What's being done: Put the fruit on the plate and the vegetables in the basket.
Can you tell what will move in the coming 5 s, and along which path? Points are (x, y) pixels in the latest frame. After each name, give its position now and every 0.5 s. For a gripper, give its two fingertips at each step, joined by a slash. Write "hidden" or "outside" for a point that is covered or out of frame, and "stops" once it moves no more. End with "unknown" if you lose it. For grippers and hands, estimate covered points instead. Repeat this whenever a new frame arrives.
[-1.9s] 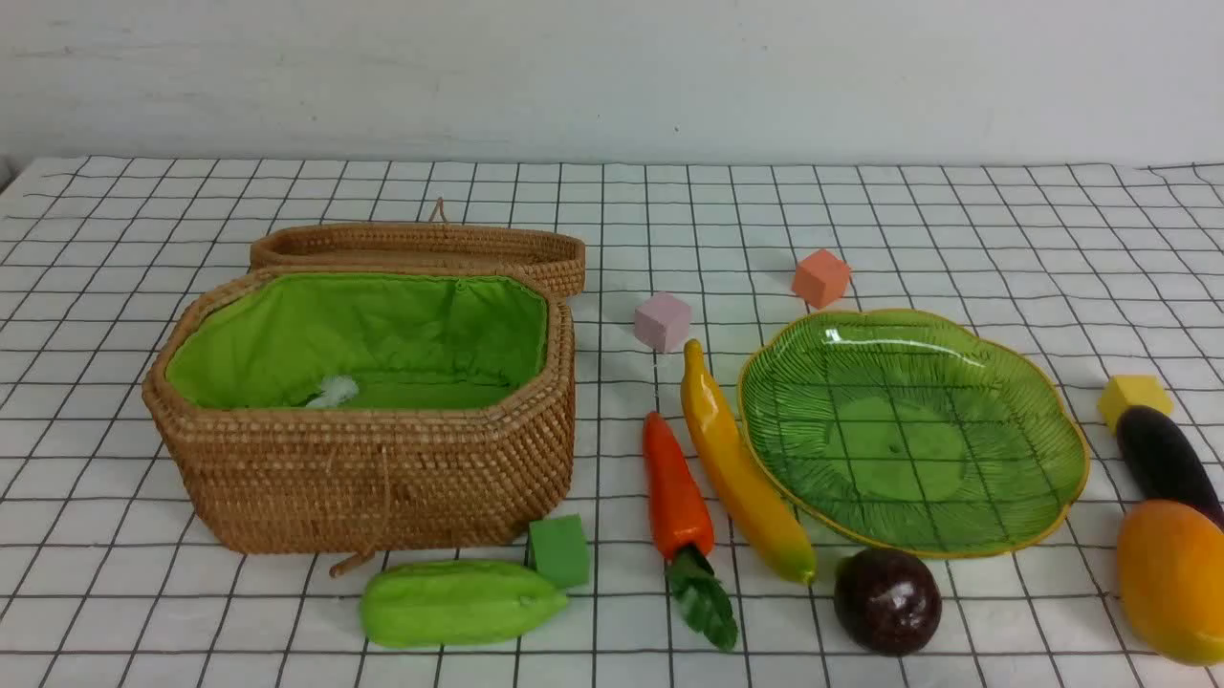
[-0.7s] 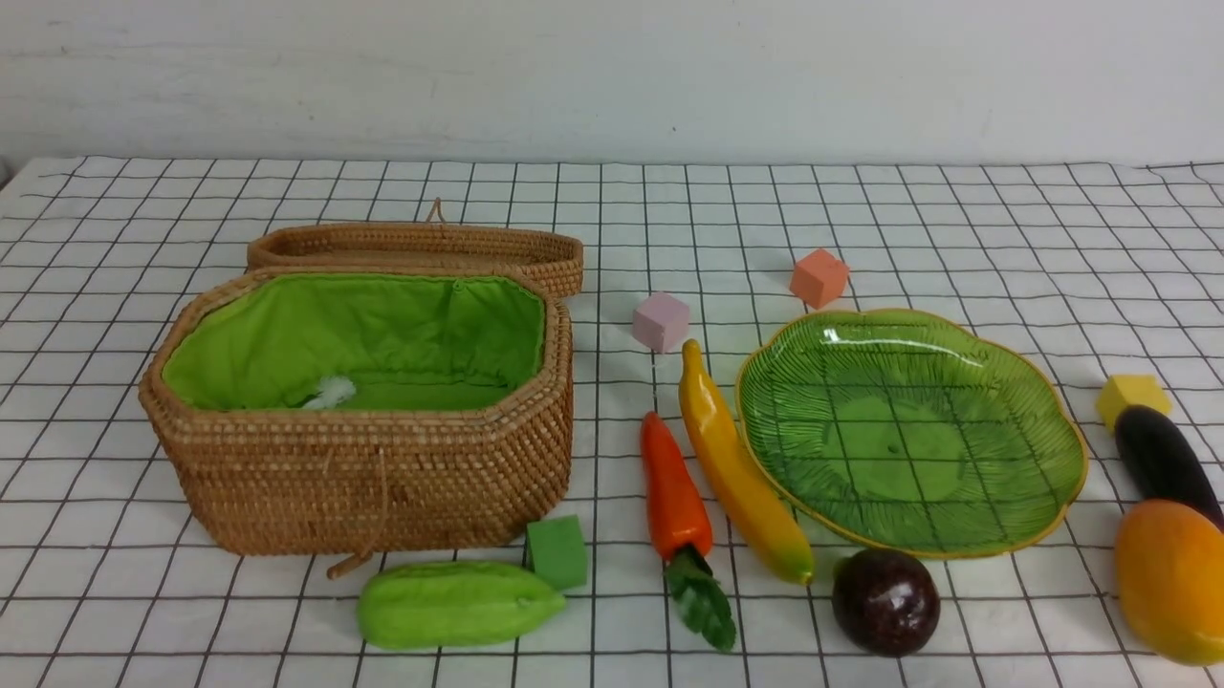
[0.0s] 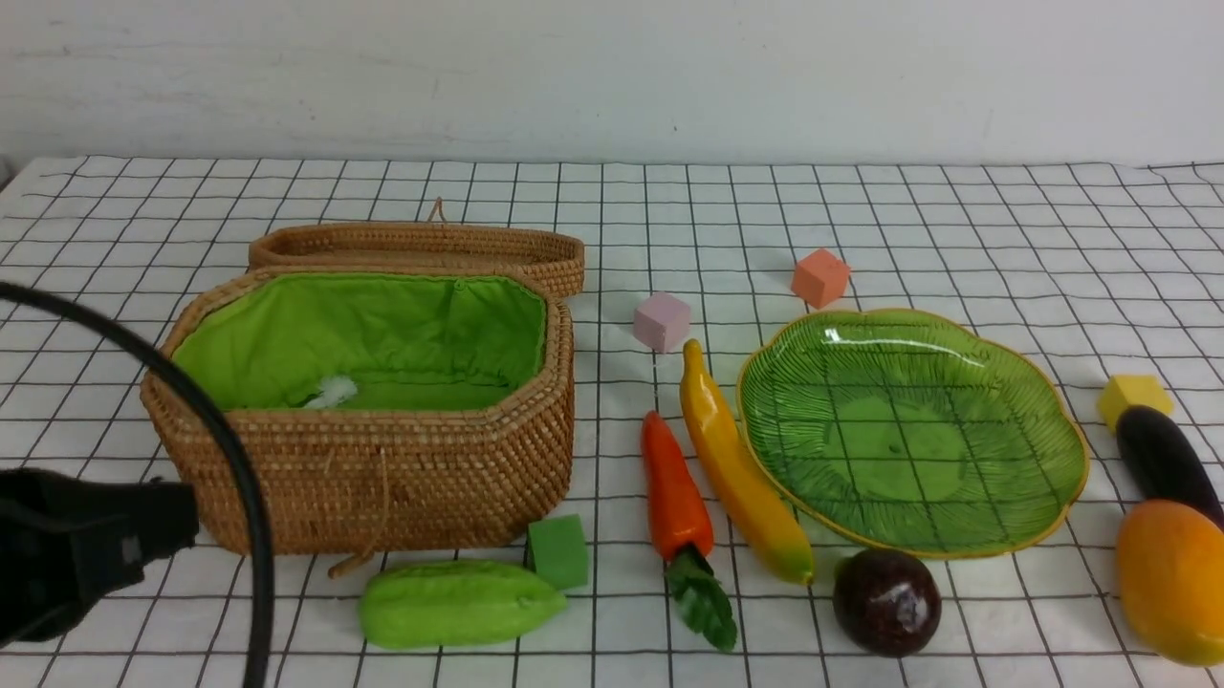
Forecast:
green cucumber: (461, 604) (461, 604) (461, 604) (461, 604) (465, 608) (487, 628) (499, 612) (371, 245) (390, 399) hidden hidden
robot's left gripper: (191, 520)/(191, 520) (325, 616)/(325, 616) (420, 663)/(420, 663) (456, 574)/(478, 633) (450, 595)/(467, 667) (468, 616)/outside (438, 629)/outside (312, 261)/(350, 323) (295, 245)/(347, 340) (533, 433)/(534, 434) (678, 538)/(746, 566)

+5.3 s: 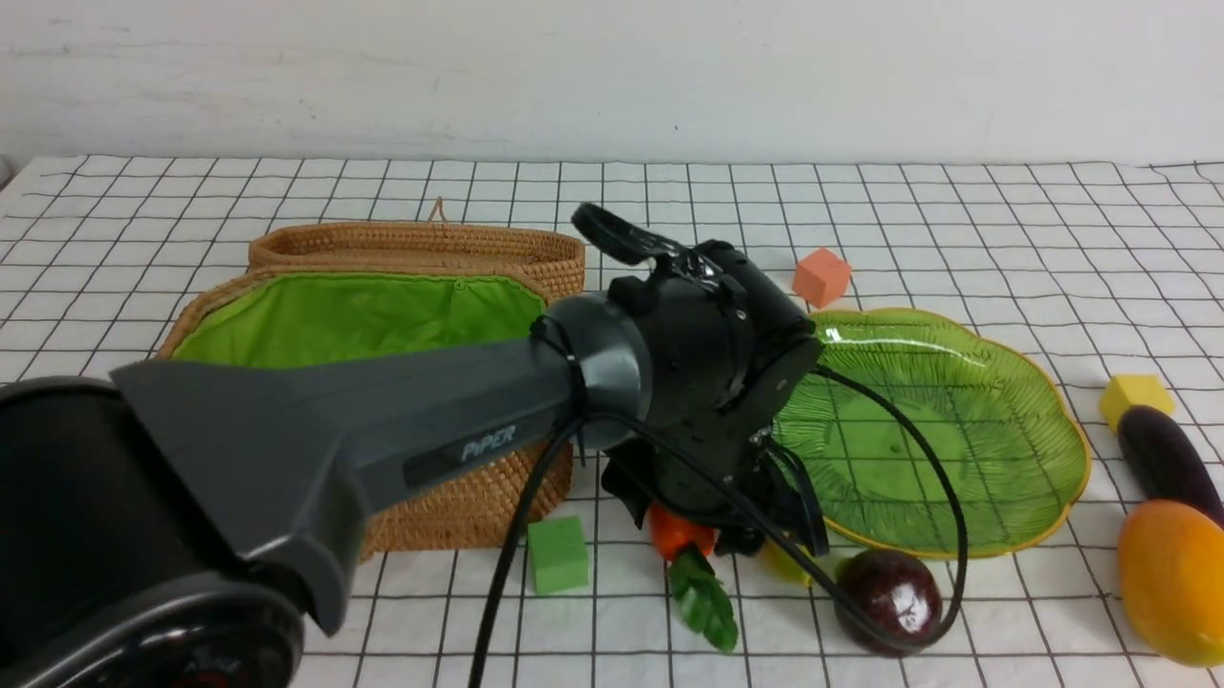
orange carrot with green leaves: (685, 527) (682, 522) (598, 439) (460, 303) (377, 244) (377, 300) (377, 356) (377, 390) hidden hidden hidden
yellow banana: (740, 468) (739, 470) (738, 470) (738, 470) (738, 470) (738, 470) (738, 470) (736, 470) (731, 470) (709, 448) (789, 399)
robot's left gripper: (655, 506)/(726, 539) (653, 534)/(708, 562) (686, 461)/(754, 481) (534, 265)/(571, 334) (336, 262)/(353, 318) (325, 251)/(348, 326) (712, 496)/(718, 498) (717, 517)/(818, 531) (705, 548)/(793, 563) (686, 538)/(735, 550) (681, 421)/(731, 435)

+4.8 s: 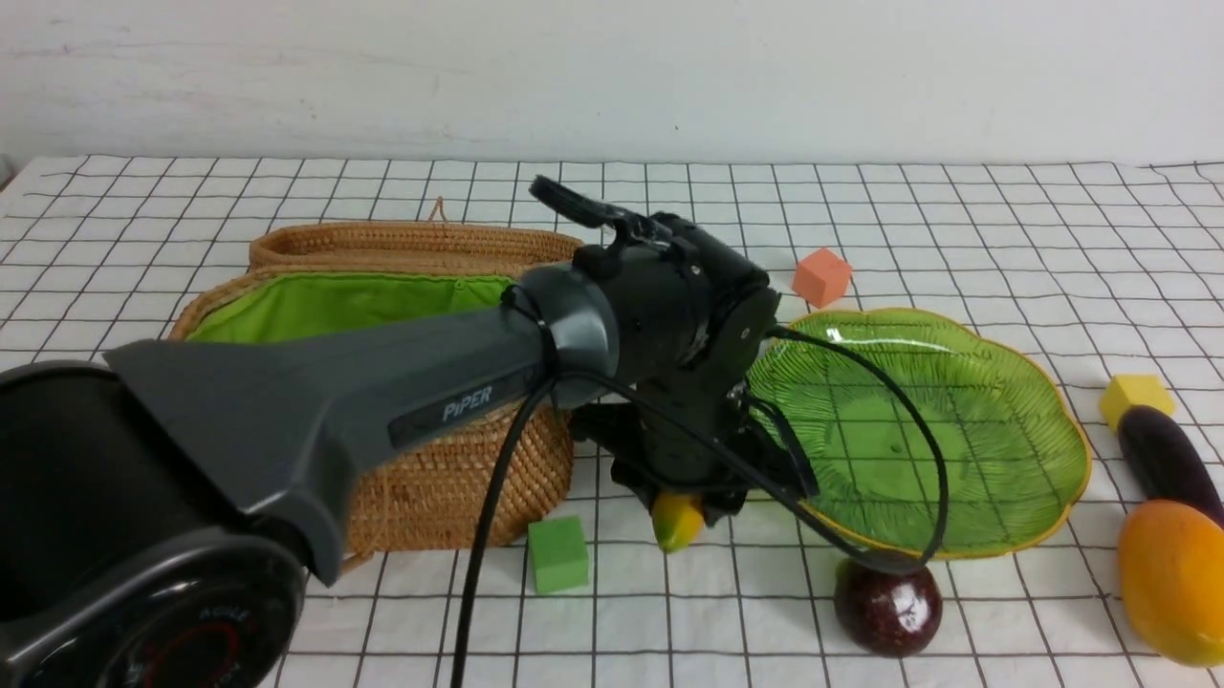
yellow banana: (696, 432) (928, 350) (930, 398) (949, 411) (928, 420) stops
dark purple round fruit: (887, 600) (887, 600) (887, 600) (887, 600) (887, 600) (887, 600) (887, 600) (887, 600) (880, 600) (883, 557) (872, 429)
robot's left gripper: (666, 504)/(714, 518) (853, 404)/(893, 439) (868, 426)/(909, 475) (831, 341)/(897, 403) (543, 222)/(543, 222) (261, 574)/(261, 574) (262, 577)/(262, 577) (265, 584)/(265, 584) (256, 616)/(256, 616) (259, 609)/(259, 609) (265, 576)/(265, 576)
robot's right gripper: outside outside outside outside (1141, 540)/(1172, 534) (920, 585)/(953, 578) (842, 594)/(951, 583) (828, 617)/(924, 606) (820, 618)/(909, 607) (816, 542)/(907, 533) (817, 425)/(908, 419)

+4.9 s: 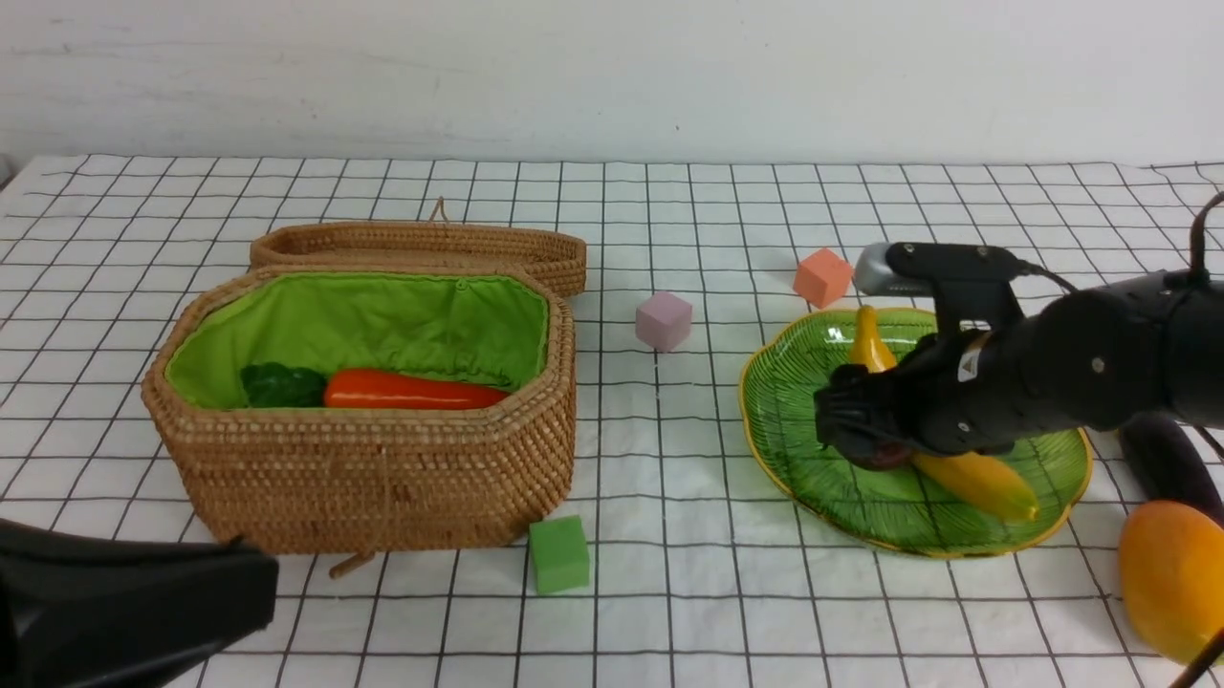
dark purple round fruit: (874, 424) (865, 449) stops
orange mango: (1176, 581) (1176, 581) (1176, 581) (1169, 573) (1185, 542) (1216, 496) (1118, 353) (1003, 241) (966, 346) (982, 398) (990, 398)
robot's left gripper: (264, 581)/(264, 581) (270, 551)/(270, 551) (288, 493)/(289, 493) (288, 490)/(289, 491) (290, 508)/(292, 510) (290, 509)/(292, 510) (287, 504)/(288, 506) (287, 504)/(288, 506) (295, 520)/(297, 522) (295, 520)/(298, 523) (293, 544)/(296, 548)
robot's right gripper: (821, 432)/(904, 428) (886, 401)/(970, 395) (1222, 607)/outside (1109, 600)/(1209, 637) (1101, 597)/(1190, 627) (1164, 579)/outside (1169, 324)/outside (917, 285)/(987, 285) (937, 395)/(1006, 385) (1004, 357)/(1101, 349) (1156, 477)/outside

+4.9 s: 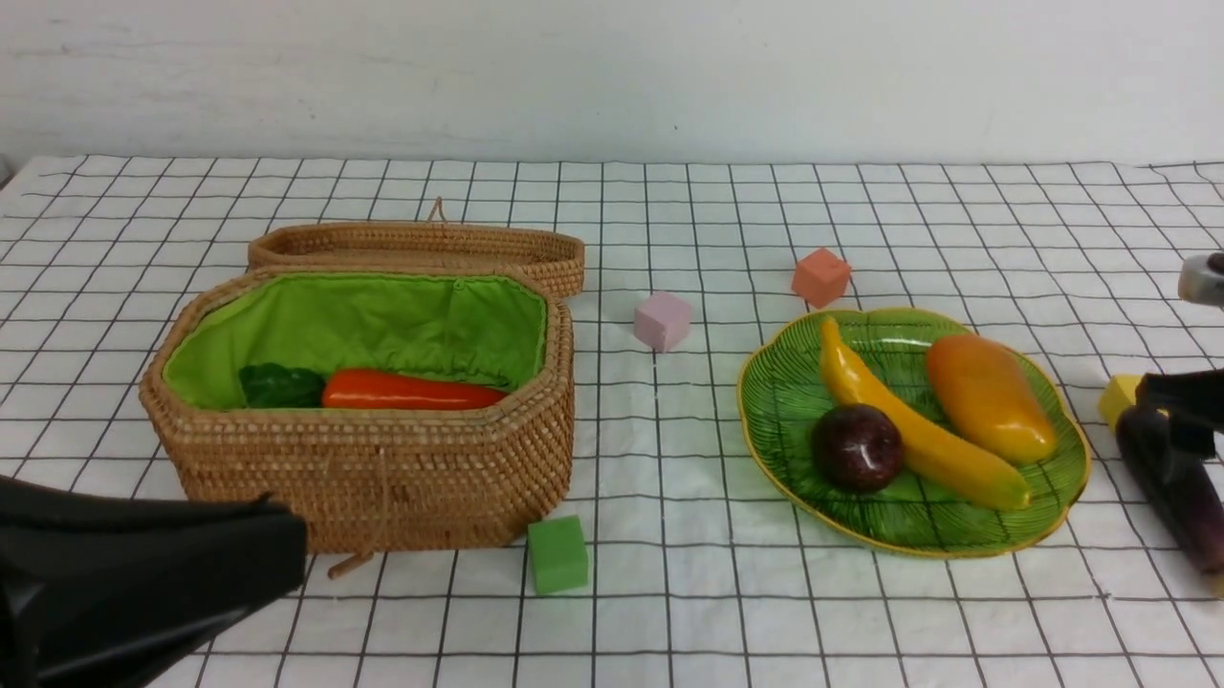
dark purple eggplant: (1176, 487) (1189, 503) (1027, 385) (608, 220) (367, 394) stops
robot's left gripper: (293, 537)/(297, 541) (293, 544)/(296, 547) (253, 549)/(258, 555) outside outside (13, 495)/(20, 498) (103, 678)/(108, 682) outside outside stops
robot's right gripper: (1163, 468)/outside (1134, 507)/(1200, 516) (1124, 425)/(1189, 438) (472, 168)/(523, 147) (321, 259)/(399, 201) (687, 218)/(688, 217) (1138, 639)/(1141, 638) outside outside outside outside

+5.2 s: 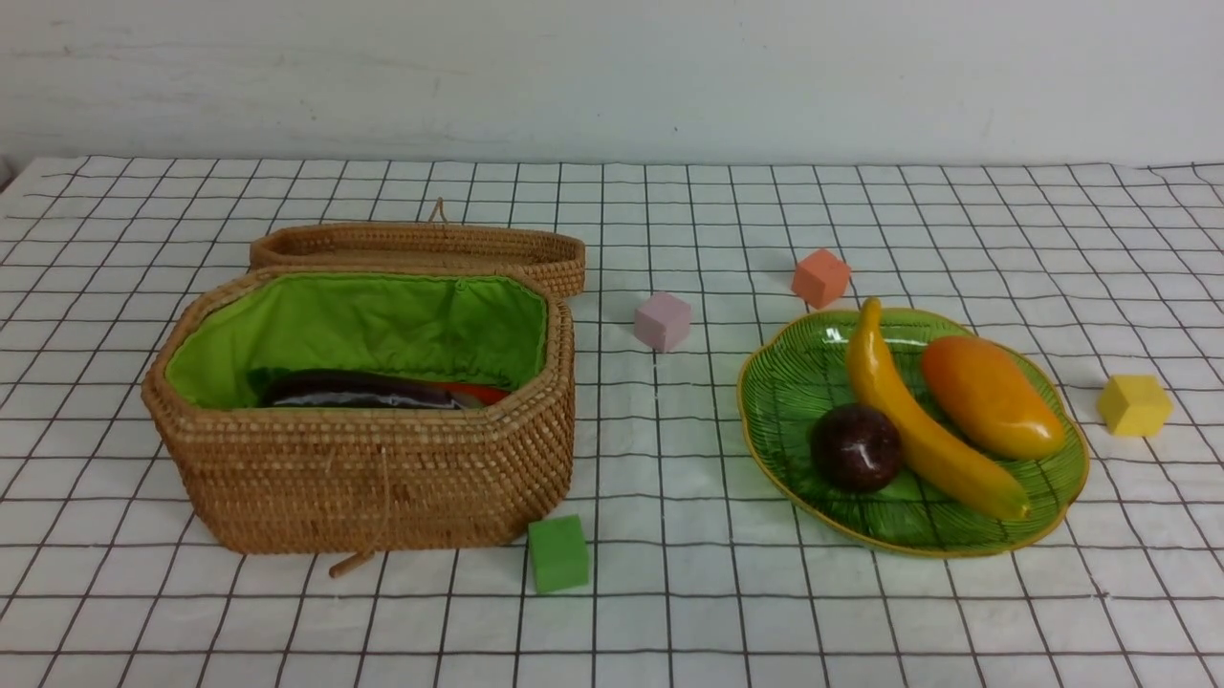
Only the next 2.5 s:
robot's left gripper: outside (50, 686)/outside (29, 660)/(29, 660) outside stops

